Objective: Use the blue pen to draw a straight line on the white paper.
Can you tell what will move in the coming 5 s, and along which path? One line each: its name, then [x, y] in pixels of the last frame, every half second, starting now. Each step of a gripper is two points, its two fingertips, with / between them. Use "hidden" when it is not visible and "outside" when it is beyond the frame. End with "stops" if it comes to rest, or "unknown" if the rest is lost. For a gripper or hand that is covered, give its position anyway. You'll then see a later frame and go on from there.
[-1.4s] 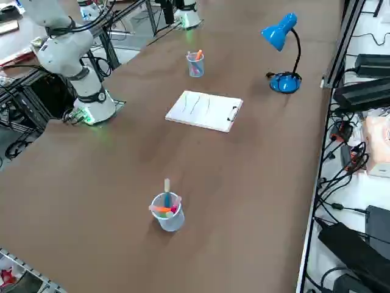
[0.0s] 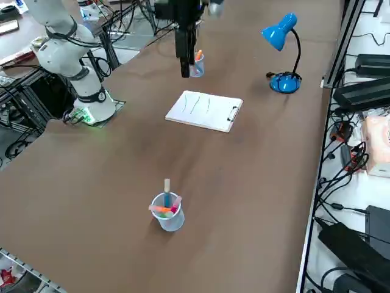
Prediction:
gripper: [185, 75]/[191, 63] [170, 115]/[171, 101] [165, 134]/[164, 121] [165, 173]/[164, 160] [171, 193]/[172, 178] [166, 196]/[168, 182] [162, 197]/[164, 185] [165, 199]/[167, 187] [167, 200]/[169, 190] [169, 199]/[170, 190] [169, 196]/[170, 192]

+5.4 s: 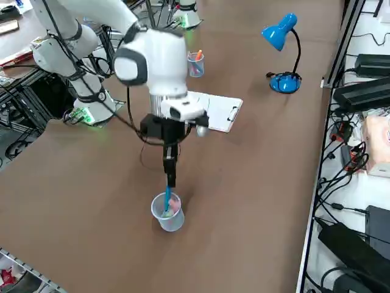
blue pen: [168, 192] [189, 146] [209, 100] [225, 66] [225, 70] [224, 81] [223, 93] [221, 98] [220, 98] [219, 92] [218, 87]
gripper: [171, 185]/[172, 182] [189, 116]/[189, 113] [214, 61]/[215, 58] [230, 60]/[231, 57] [229, 62]/[230, 60] [224, 79]/[225, 78] [226, 90]/[226, 88] [224, 92]/[224, 91] [223, 93]/[224, 91] [223, 86]/[223, 84] [221, 82]/[222, 81]

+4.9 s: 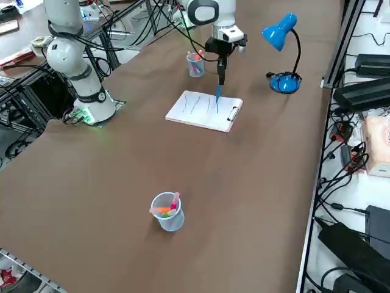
blue pen: [219, 89] [215, 84] [211, 83] [204, 94] [194, 112] [181, 134] [169, 155] [166, 167] [163, 178] [160, 185] [160, 192]
gripper: [222, 83]/[223, 81] [218, 75]/[219, 73] [215, 77]/[215, 75] [209, 88]/[209, 86] [193, 108]/[193, 104] [178, 130]/[178, 126] [171, 149]/[172, 145] [168, 160]/[169, 155] [164, 173]/[164, 168] [161, 181]/[161, 176] [161, 188]/[162, 182]

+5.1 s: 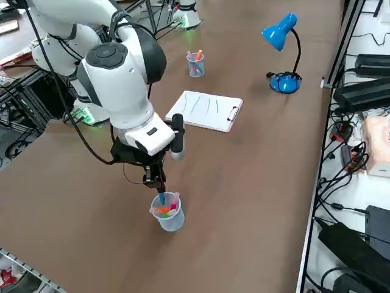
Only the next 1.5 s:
blue pen: [161, 193] [165, 195] [168, 197] [171, 199]
gripper: [161, 189]/[162, 183] [161, 192]/[162, 181] [165, 193]/[166, 167] [195, 129]/[196, 106]

